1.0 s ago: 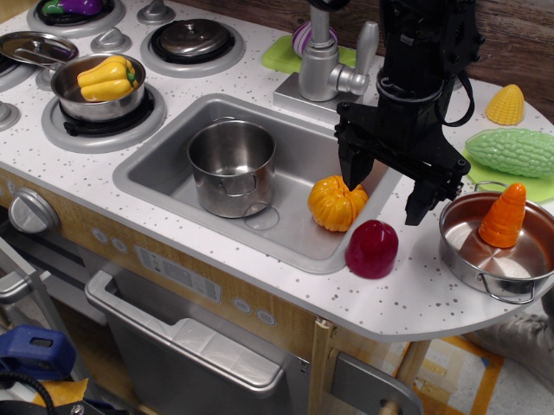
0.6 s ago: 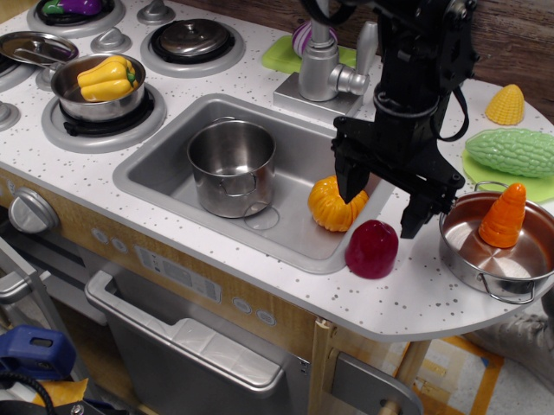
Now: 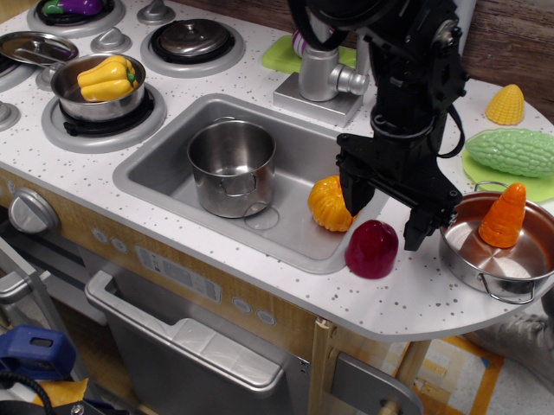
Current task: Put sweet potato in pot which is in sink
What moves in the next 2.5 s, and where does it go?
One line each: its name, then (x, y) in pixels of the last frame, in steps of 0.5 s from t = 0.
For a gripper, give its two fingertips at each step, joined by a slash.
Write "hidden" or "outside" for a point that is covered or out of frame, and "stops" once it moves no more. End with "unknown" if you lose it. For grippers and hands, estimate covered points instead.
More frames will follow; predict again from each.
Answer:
dark red toy sweet potato: (371, 249) (371, 249) (375, 248) (338, 196) (287, 143) (254, 127)
black robot gripper: (353, 216)/(410, 251) (345, 236)/(397, 267) (351, 245)/(398, 270) (317, 190)/(357, 217) (271, 137)/(299, 164) (241, 122)/(262, 147)

